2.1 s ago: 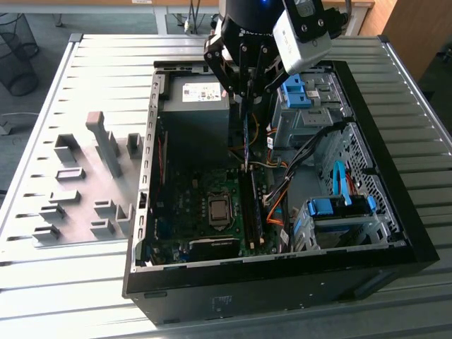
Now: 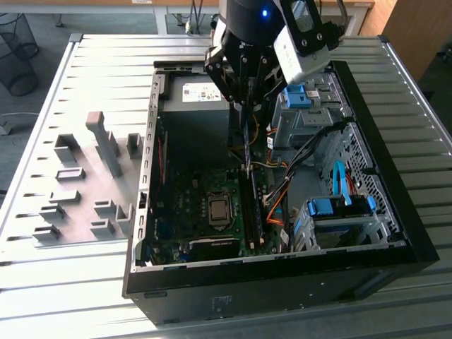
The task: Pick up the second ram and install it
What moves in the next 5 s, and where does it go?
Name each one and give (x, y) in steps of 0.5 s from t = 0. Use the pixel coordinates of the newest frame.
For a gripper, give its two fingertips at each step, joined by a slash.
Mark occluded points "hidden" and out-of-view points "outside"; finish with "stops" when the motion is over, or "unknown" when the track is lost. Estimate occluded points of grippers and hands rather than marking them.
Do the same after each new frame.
blue RAM stick: (246, 140) (248, 146) (249, 150) (249, 153) (249, 154) (249, 155) (249, 157) (249, 159) (249, 161) (249, 164) (249, 166)
black robot gripper: (244, 128)/(247, 128) (245, 133)/(248, 133) (245, 138)/(249, 138) (246, 141)/(249, 141) (246, 142)/(249, 142) (246, 143)/(249, 143) (246, 145)/(249, 145) (246, 148)/(249, 148) (246, 150)/(249, 150) (246, 152)/(249, 152) (246, 155)/(250, 155)

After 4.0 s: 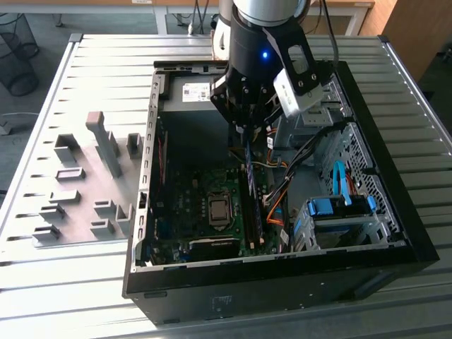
blue RAM stick: (249, 161) (249, 164) (249, 166) (250, 169) (250, 171) (250, 173) (250, 175) stops
black robot gripper: (246, 150)/(249, 150) (246, 152)/(249, 152) (246, 155)/(250, 155) (246, 157)/(250, 157) (246, 160)/(250, 160) (246, 162)/(250, 162) (246, 165)/(250, 165) stops

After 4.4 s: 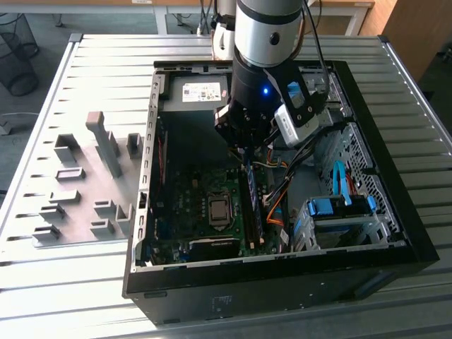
blue RAM stick: (250, 177) (250, 178) (250, 180) (250, 182) (250, 184) (250, 184) (250, 184) (250, 186) (249, 188) (250, 190) (250, 192)
black robot gripper: (246, 166)/(250, 166) (246, 168)/(250, 168) (246, 170)/(250, 170) (246, 172)/(250, 172) (246, 174)/(250, 174) (246, 174)/(250, 174) (246, 174)/(250, 174) (246, 176)/(250, 176) (246, 179)/(249, 179) (246, 181)/(250, 181) (247, 183)/(250, 183)

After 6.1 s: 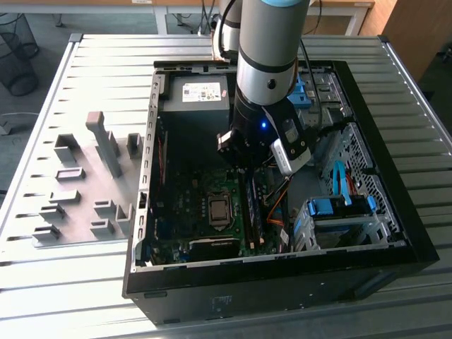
blue RAM stick: (251, 193) (251, 193) (251, 194) (251, 195) (251, 196) (251, 196) (251, 197) (251, 198) (251, 200) stops
black robot gripper: (247, 184)/(251, 184) (247, 184)/(251, 184) (247, 185)/(251, 185) (248, 186)/(251, 186) (248, 188)/(251, 188) (248, 188)/(251, 188) (248, 189)/(252, 189) (249, 190)/(252, 190) (248, 192)/(252, 192) stops

